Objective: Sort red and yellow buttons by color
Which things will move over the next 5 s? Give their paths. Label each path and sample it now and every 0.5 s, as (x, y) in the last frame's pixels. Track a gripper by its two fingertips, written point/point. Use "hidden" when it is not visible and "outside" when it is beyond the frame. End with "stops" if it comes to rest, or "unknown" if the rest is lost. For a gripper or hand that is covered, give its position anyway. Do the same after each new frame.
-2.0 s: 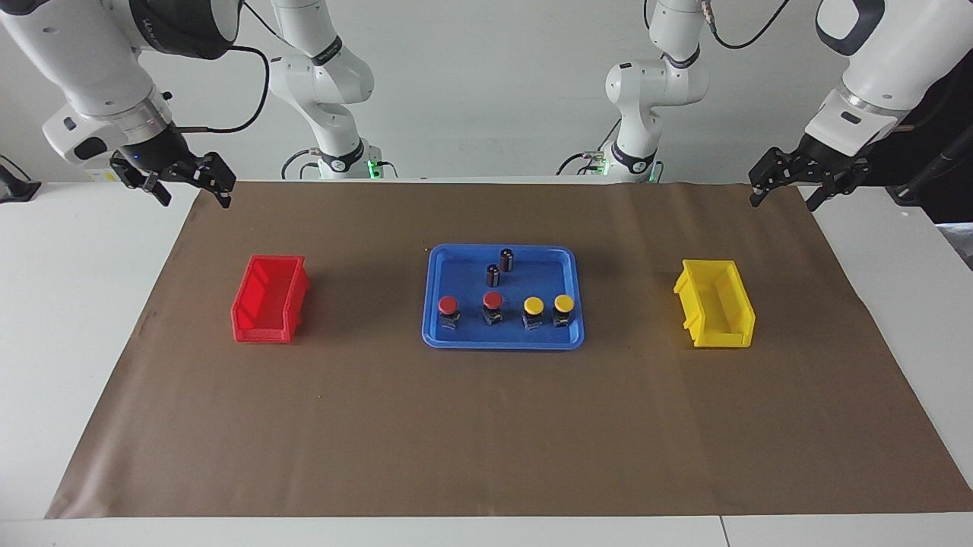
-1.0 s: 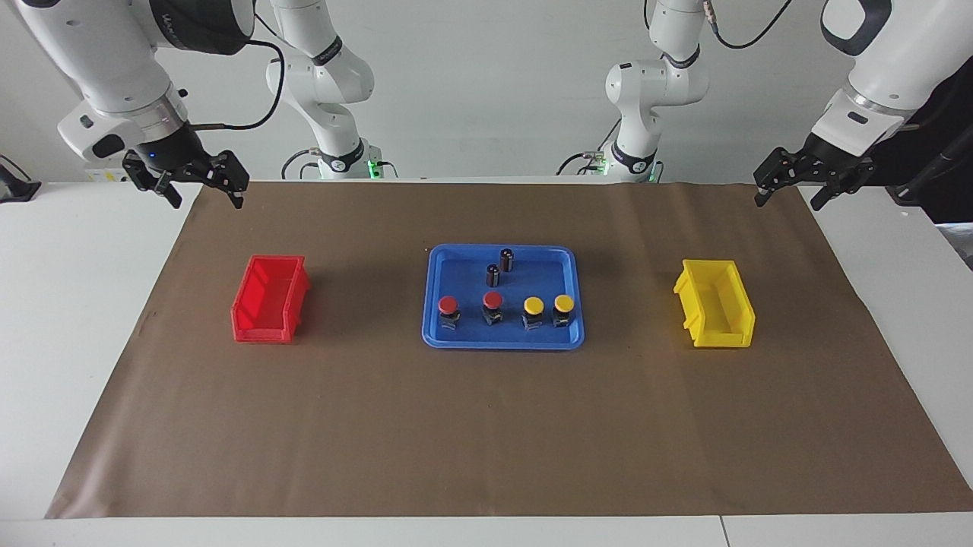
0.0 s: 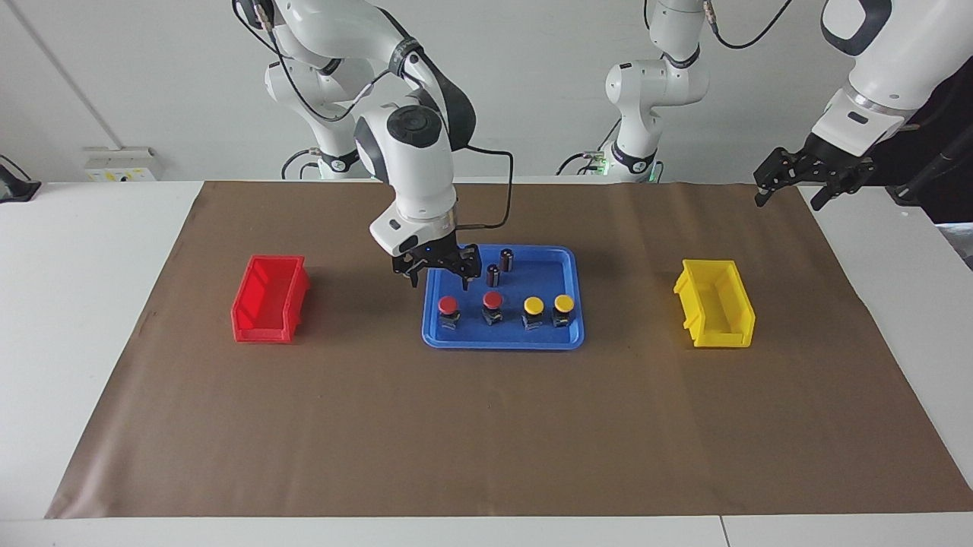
red button: (448, 311) (448, 311) (448, 311) (446, 310) (441, 308) (363, 287) (269, 269) (261, 275) (269, 279) stops
robot's left gripper: (762, 203)/(815, 206) (762, 203)/(815, 206) (759, 203)/(812, 206) (757, 202)/(810, 205) (757, 202)/(810, 205) (679, 242)/(727, 241) (585, 276)/(623, 277) (561, 296)/(595, 298) (550, 300)/(582, 302) (554, 304)/(574, 305) (551, 301)/(569, 301)
robot's right gripper: (416, 284)/(462, 287) (418, 291)/(460, 293) (425, 299)/(462, 301) (428, 309)/(462, 310) (435, 311)/(453, 312) (342, 285)/(364, 285) (242, 268)/(264, 265) (244, 276)/(265, 273) (259, 281)/(278, 278) stops

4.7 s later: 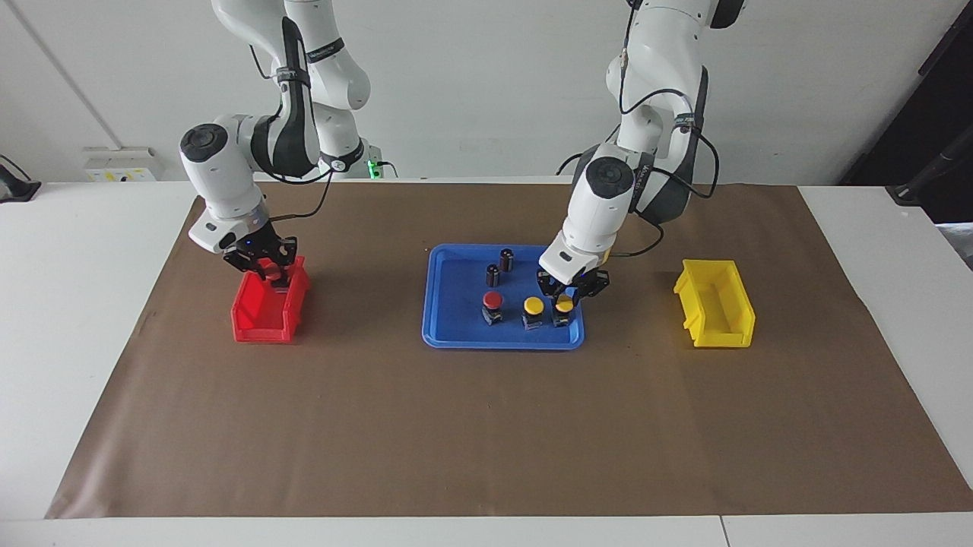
red button: (493, 307) (493, 307) (493, 307) (493, 307) (493, 307) (493, 307) (493, 307) (471, 308) (351, 286) (263, 288) (256, 296)
yellow button: (562, 310) (562, 287) (672, 279) (736, 290) (727, 292) (716, 294) stops
robot's left gripper: (554, 304)/(572, 305) (555, 278)/(573, 278) (674, 268)/(693, 269) (735, 280)/(755, 280) (721, 284)/(739, 284) (707, 286)/(725, 286) (709, 287)/(728, 288) (710, 288)/(735, 288) (721, 277)/(766, 278) (611, 279)/(657, 276) (527, 298)/(568, 292)
robot's right gripper: (265, 278)/(284, 276) (258, 278)/(283, 274) (285, 272)/(325, 267) (443, 289)/(487, 289) (479, 304)/(519, 306) (473, 310)/(512, 311) (474, 307)/(508, 308) (478, 308)/(496, 309) (338, 292)/(360, 291) (234, 286)/(256, 283) (243, 296)/(264, 292)

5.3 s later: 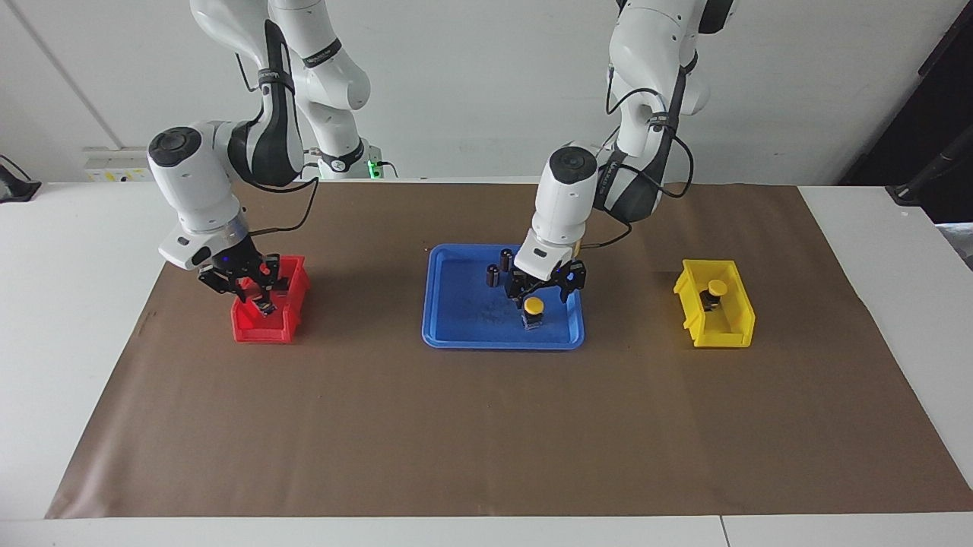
yellow button: (532, 311) (532, 311) (535, 311) (576, 309) (645, 312) (721, 317) (737, 316) (730, 316) (725, 318) stops
robot's left gripper: (520, 307)/(560, 301) (519, 311)/(555, 306) (526, 312)/(543, 309) (559, 309)/(578, 305) (690, 317)/(711, 315) (756, 316)/(776, 315) (735, 313)/(754, 313) (729, 315)/(748, 315) (725, 315)/(744, 315) (719, 319)/(738, 319) (716, 318)/(741, 318)
robot's right gripper: (245, 300)/(265, 297) (254, 308)/(274, 305) (247, 307)/(278, 302) (214, 277)/(256, 271) (171, 207)/(230, 203) (159, 202)/(218, 199) (148, 201)/(208, 199) (147, 201)/(206, 199) (156, 199)/(214, 196) (162, 200)/(221, 196) (172, 202)/(231, 196)

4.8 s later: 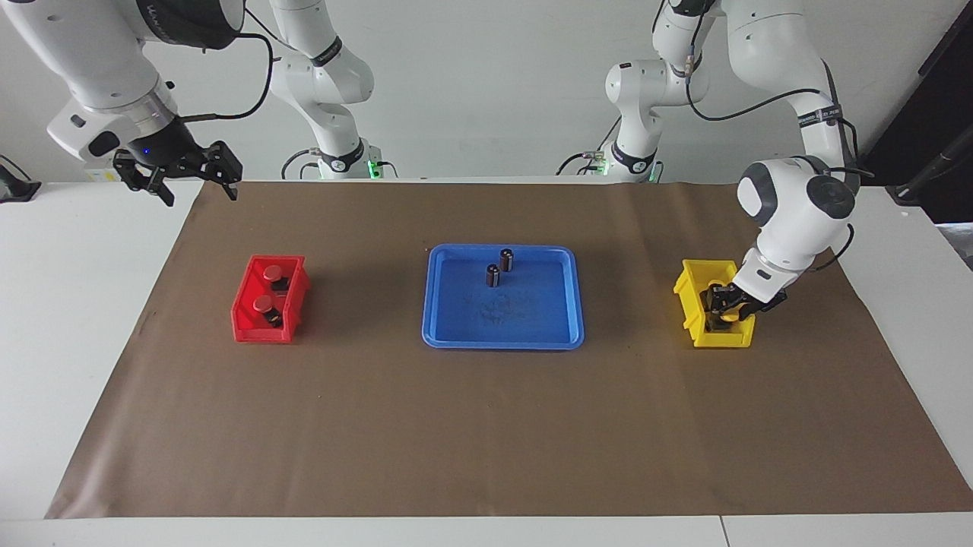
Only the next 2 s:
robot's left gripper: (716, 318)/(741, 318) (721, 313)/(751, 314) (742, 289)/(791, 290) (763, 206)/(817, 209) (745, 166)/(802, 171)

